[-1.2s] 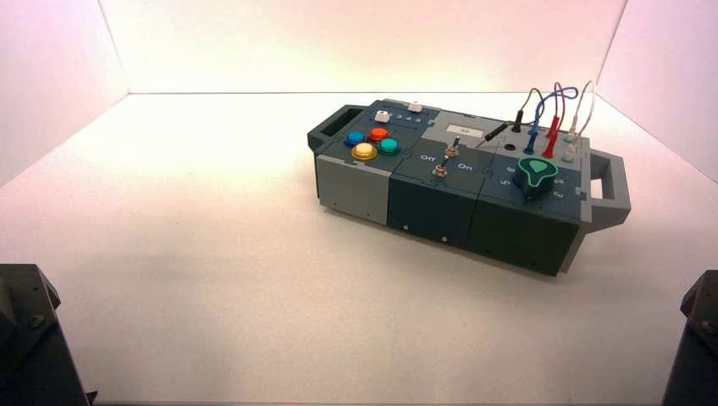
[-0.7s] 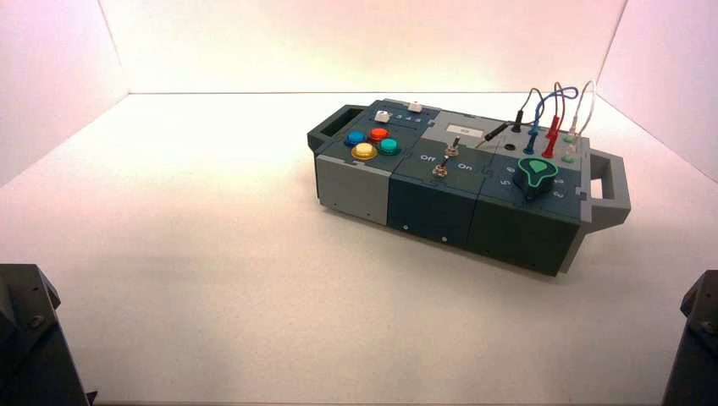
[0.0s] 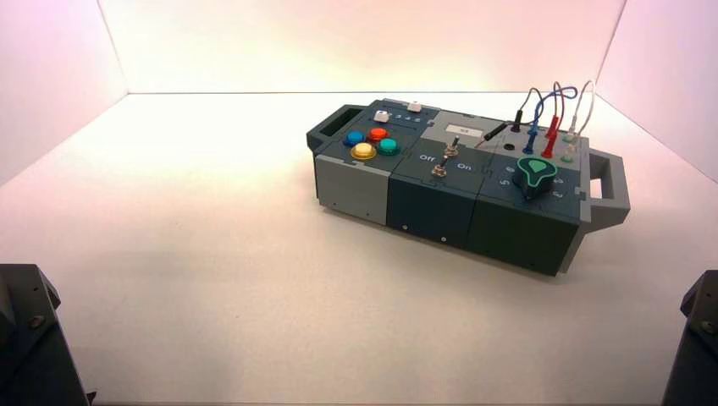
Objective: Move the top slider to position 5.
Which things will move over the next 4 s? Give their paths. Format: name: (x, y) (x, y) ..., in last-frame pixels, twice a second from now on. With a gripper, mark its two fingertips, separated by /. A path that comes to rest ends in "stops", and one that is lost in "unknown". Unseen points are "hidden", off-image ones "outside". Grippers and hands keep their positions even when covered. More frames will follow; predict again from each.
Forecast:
robot's right gripper: outside (462, 12)/(463, 12) (404, 53)/(404, 53) (387, 71)/(387, 71) (393, 85)/(393, 85) (396, 88)/(396, 88) (400, 90)/(400, 90) (407, 97)/(407, 97) (407, 96)/(407, 96)

